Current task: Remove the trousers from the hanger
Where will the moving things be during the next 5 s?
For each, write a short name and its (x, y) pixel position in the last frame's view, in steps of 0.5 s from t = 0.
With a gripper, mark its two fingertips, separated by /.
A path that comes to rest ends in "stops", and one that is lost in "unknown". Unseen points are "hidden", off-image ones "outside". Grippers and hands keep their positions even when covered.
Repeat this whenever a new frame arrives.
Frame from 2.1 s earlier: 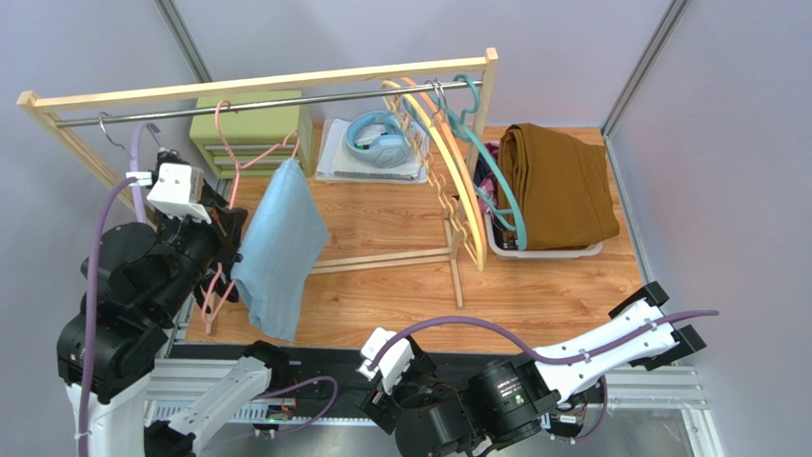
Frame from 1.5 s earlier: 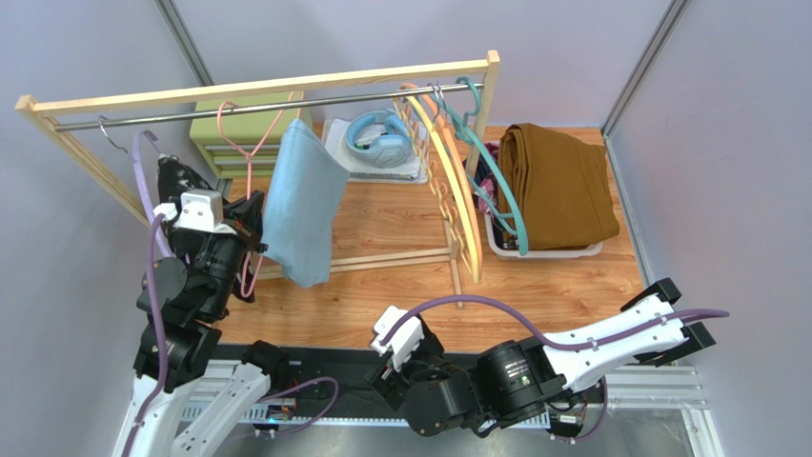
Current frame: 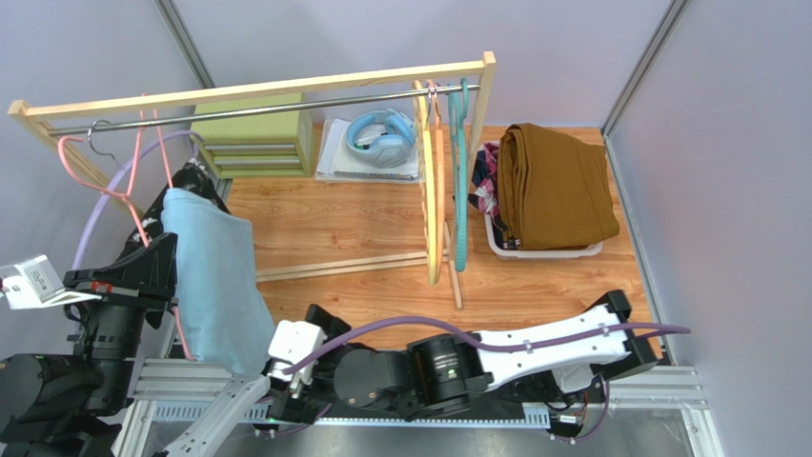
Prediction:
light blue trousers: (216, 281) (238, 276) (249, 275) (244, 278) (246, 274) (251, 270) (260, 267) (271, 260) (278, 224) (447, 148) (616, 87)
pink wire hanger: (150, 222) (175, 225) (191, 229) (193, 230) (195, 230) (199, 230) (207, 230) (220, 230) (218, 233) (222, 238) (228, 244)
purple clip hanger: (112, 203) (124, 204) (132, 207) (133, 208) (132, 204) (125, 199) (118, 195) (111, 193) (106, 194) (115, 193) (122, 194)
black and white patterned trousers: (175, 230) (189, 227) (193, 228) (188, 230) (194, 228) (190, 230) (188, 231) (187, 233) (186, 234) (195, 231) (203, 228)
yellow plastic hanger: (428, 182) (425, 184) (421, 185) (417, 185) (415, 184) (410, 184) (408, 183) (406, 182) stops
orange plastic hanger: (440, 181) (436, 182) (432, 181) (427, 180) (425, 181) (422, 180) (419, 179) stops
teal plastic hanger: (459, 175) (456, 175) (452, 174) (450, 174) (451, 174) (449, 173) (446, 171) (441, 169) stops
robot's left gripper: (174, 229)/(174, 229) (214, 220)/(214, 220) (216, 230)/(216, 230) (221, 232)/(221, 232) (225, 232)/(225, 232) (231, 233)/(231, 233) (229, 236)/(229, 236) (238, 234)/(238, 234) (234, 240)/(234, 240) (232, 247)/(232, 247) (241, 250)/(241, 250)
robot's right gripper: (274, 389)/(299, 334) (243, 377)/(268, 327) (244, 344)/(263, 311) (259, 345)/(279, 309) (250, 339)/(269, 303) (256, 308)/(257, 307) (271, 292)/(272, 291) (268, 225)/(269, 225) (276, 177)/(276, 177) (469, 15)/(470, 15) outside

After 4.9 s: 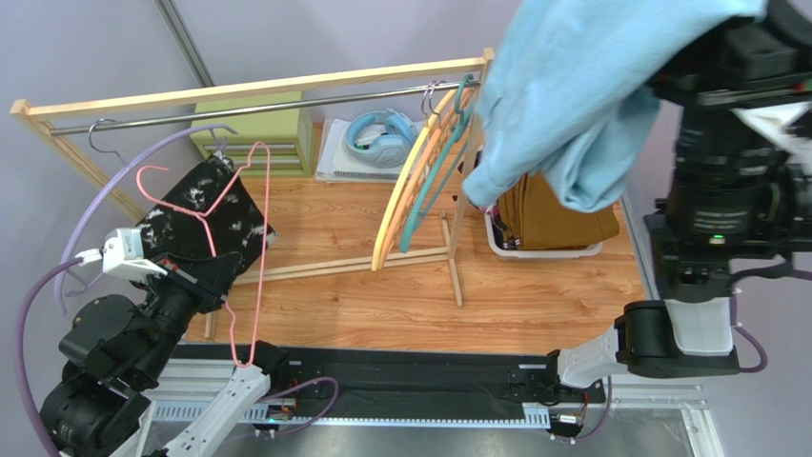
light blue trousers: (596, 82) (709, 111) (611, 139) (611, 191) (584, 194) (570, 189) (556, 183) (549, 181) stops
pink wire hanger: (226, 243) (237, 246) (241, 248) (243, 248) (247, 247) (251, 249) (256, 250) (259, 251) (245, 257) (242, 263) (246, 257)
purple clip hanger: (122, 192) (122, 200) (130, 202) (136, 208) (140, 210) (142, 211) (144, 212) (145, 213) (141, 211) stops
robot's left gripper: (239, 250)/(239, 250) (250, 252)/(250, 252) (253, 254)/(253, 254) (254, 256)/(254, 256) (250, 255)/(250, 255) (256, 255)/(256, 255) (263, 258)/(263, 258) (266, 260)/(266, 260) (254, 263)/(254, 263) (253, 264)/(253, 264) (263, 264)/(263, 264)
robot's right gripper: outside (778, 24)/(779, 24) (657, 88)/(658, 88) (679, 159)/(679, 159) (560, 123)/(561, 123) (526, 141)/(558, 142) (519, 197)/(554, 200) (418, 337)/(433, 306) (278, 372)/(300, 333) (277, 403)/(288, 353) (245, 404)/(258, 350)

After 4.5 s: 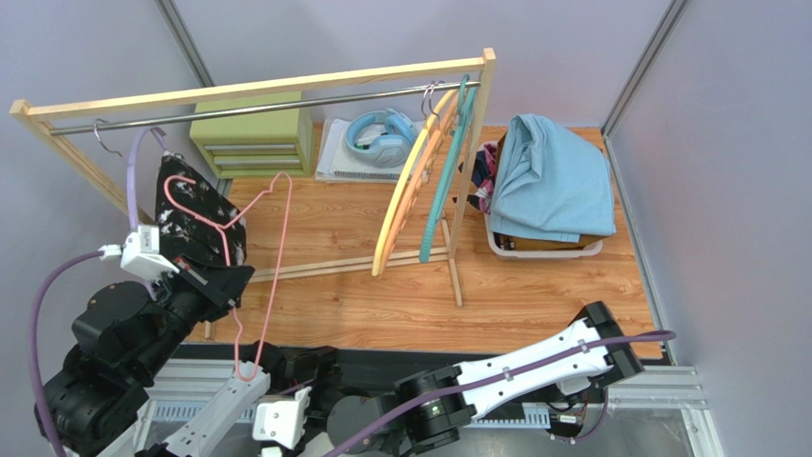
pink wire hanger: (242, 263) (246, 257) (250, 250) (266, 253) (279, 234) (271, 191) (276, 176) (298, 168) (336, 170) (342, 193) (354, 214)
purple clip hanger: (140, 210) (137, 210) (135, 209) (132, 207) (129, 205) (127, 204) (125, 202) stops
yellow plastic hanger: (405, 179) (405, 179) (406, 179) (406, 179) (406, 179) (406, 179) (406, 179) (406, 179) (406, 179) (408, 183) (413, 196)
orange plastic hanger: (415, 177) (415, 177) (416, 176) (416, 176) (416, 177) (416, 176) (416, 176) (416, 176) (417, 176) (420, 180) (425, 195)
teal plastic hanger: (445, 168) (445, 168) (444, 167) (444, 167) (444, 167) (444, 167) (443, 167) (443, 167) (443, 167) (444, 170) (450, 186)
robot's left gripper: (253, 264)/(253, 264) (263, 264)/(263, 264) (263, 263)/(263, 263) (262, 263)/(266, 263) (198, 290)/(222, 306) (181, 305)/(208, 315) (188, 303)/(215, 313) (191, 302)/(217, 312) (229, 268)/(257, 269) (205, 215)/(242, 212) (101, 219)/(160, 205)
robot's right gripper: (277, 403)/(288, 353) (245, 404)/(258, 350) (228, 397)/(248, 368) (235, 376)/(235, 376) (248, 350)/(248, 350) (252, 307)/(252, 307) (268, 295)/(268, 295) (289, 284)/(289, 284) (324, 281)/(324, 281) (317, 313)/(336, 292) (355, 372)/(366, 332)

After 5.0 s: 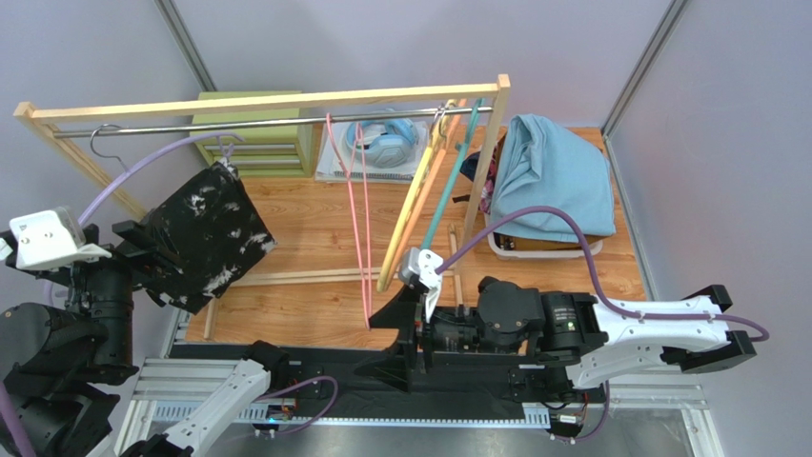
pink wire hanger: (354, 213) (355, 250) (364, 241) (365, 255) (355, 225) (356, 248) (349, 221) (339, 201) (337, 194) (331, 190) (340, 212)
purple clip hanger: (119, 200) (129, 209) (119, 209) (111, 241) (108, 243) (142, 241) (140, 246) (119, 232) (110, 224) (103, 216) (99, 215)
black and white patterned trousers: (203, 238) (222, 248) (206, 246) (192, 271) (187, 268) (203, 245) (200, 260) (187, 255) stops
wooden clothes rack: (275, 199) (292, 218) (289, 219) (282, 244) (276, 228) (277, 227) (269, 226) (260, 214) (255, 203) stops
yellow plastic hanger: (412, 194) (434, 245) (428, 237) (448, 238) (440, 221) (412, 247) (409, 245) (410, 223) (418, 198) (418, 192) (432, 208)
orange plastic hanger: (424, 192) (446, 243) (442, 233) (466, 233) (452, 216) (428, 242) (427, 238) (425, 219) (430, 195) (433, 190) (448, 206)
teal plastic hanger: (449, 184) (474, 231) (472, 225) (483, 236) (467, 223) (458, 224) (448, 224) (445, 208) (448, 186) (447, 181) (464, 193)
robot's left gripper: (101, 219)/(160, 205) (106, 194)/(172, 184) (151, 216)/(207, 213) (248, 230)/(285, 244) (273, 236)/(303, 254) (281, 239)/(308, 257) (272, 239)/(294, 255) (184, 255)/(209, 256) (162, 244)/(206, 238) (177, 236)/(222, 235) (203, 232)/(242, 234)
robot's right gripper: (355, 372)/(366, 332) (383, 416)/(385, 366) (371, 421)/(368, 363) (394, 424)/(388, 368) (396, 325)/(426, 294) (464, 284)/(495, 274) (458, 279)/(490, 276) (440, 254)/(457, 256) (437, 226)/(453, 231) (432, 233)/(452, 235) (456, 274)/(486, 271)

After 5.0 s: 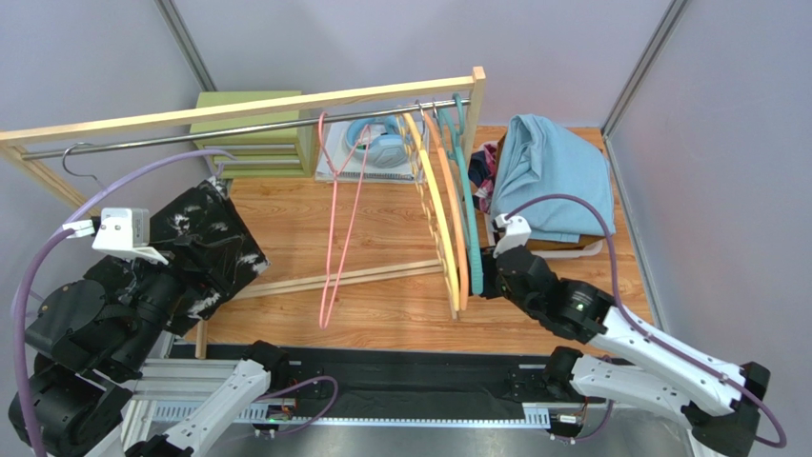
pink wire hanger: (340, 213) (347, 204) (347, 195) (345, 185) (345, 196) (344, 208) (343, 214) (320, 203) (332, 204) (326, 197) (332, 204)
purple clip hanger: (99, 215) (101, 213) (99, 215) (96, 218) (100, 222) (104, 227) (109, 231) (117, 234) (126, 237) (118, 232) (128, 220)
black and white patterned trousers: (183, 254) (191, 253) (193, 251) (193, 248) (195, 242) (197, 235) (197, 229) (180, 238) (187, 260) (186, 245) (198, 226)
yellow plastic hanger: (433, 209) (428, 193) (426, 190) (425, 191) (427, 194) (429, 197) (428, 198) (424, 194) (431, 196) (425, 197) (423, 200)
orange plastic hanger: (448, 206) (446, 192) (444, 189) (443, 190) (443, 193) (444, 196) (444, 198) (442, 195) (446, 197) (440, 200) (438, 201)
robot's left gripper: (203, 232)/(242, 233) (170, 216)/(219, 217) (127, 198)/(189, 203) (91, 199)/(153, 201) (98, 185)/(156, 193) (94, 199)/(140, 199) (106, 198)/(114, 197) (116, 200)/(116, 200) (106, 185)/(106, 185) (90, 231)/(138, 216) (143, 249)/(174, 239)
robot's right gripper: (453, 272)/(483, 270) (461, 286)/(488, 278) (460, 292)/(488, 279) (456, 299)/(483, 285) (460, 301)/(487, 287) (461, 302)/(488, 288) (461, 301)/(488, 287) (459, 301)/(486, 287) (456, 296)/(484, 282) stops

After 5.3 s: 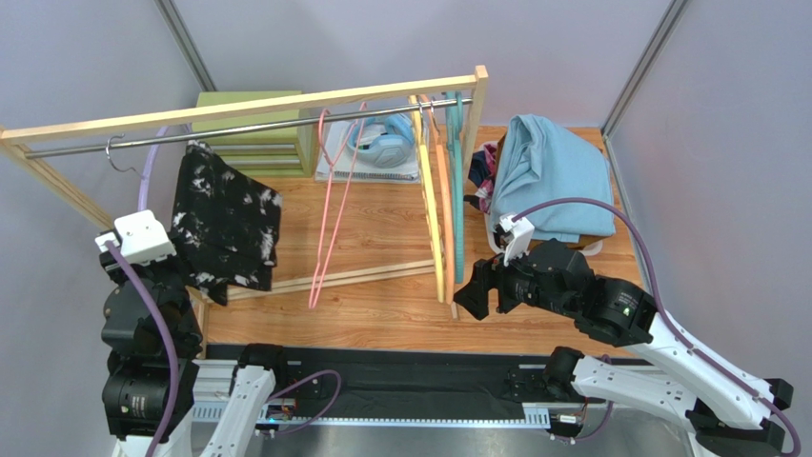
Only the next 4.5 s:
purple clip hanger: (146, 209) (184, 190) (191, 177) (197, 165) (203, 158) (200, 210) (221, 261) (267, 307) (292, 327) (298, 332)
black and white patterned trousers: (223, 223) (249, 210) (256, 200) (264, 191) (270, 186) (263, 250) (269, 290) (290, 303) stops
teal plastic hanger: (455, 186) (459, 190) (459, 189) (458, 187) (458, 186) (462, 186) (467, 186) (472, 186) (461, 185) (455, 188)
robot's left gripper: (137, 245)/(169, 234) (156, 223)/(186, 215) (164, 205)/(193, 197) (162, 211)/(190, 201) (145, 225)/(175, 214) (124, 280)/(156, 271) (165, 297)/(192, 290) (239, 281)/(253, 274) (234, 268)/(234, 268) (312, 284)/(320, 282)
robot's right gripper: (453, 296)/(479, 284) (454, 299)/(480, 287) (452, 299)/(479, 287) (447, 298)/(475, 286) (444, 295)/(472, 282) (463, 294)/(491, 280) (466, 309)/(495, 301) (435, 325)/(454, 312) (393, 331)/(418, 309) (411, 327)/(437, 312)

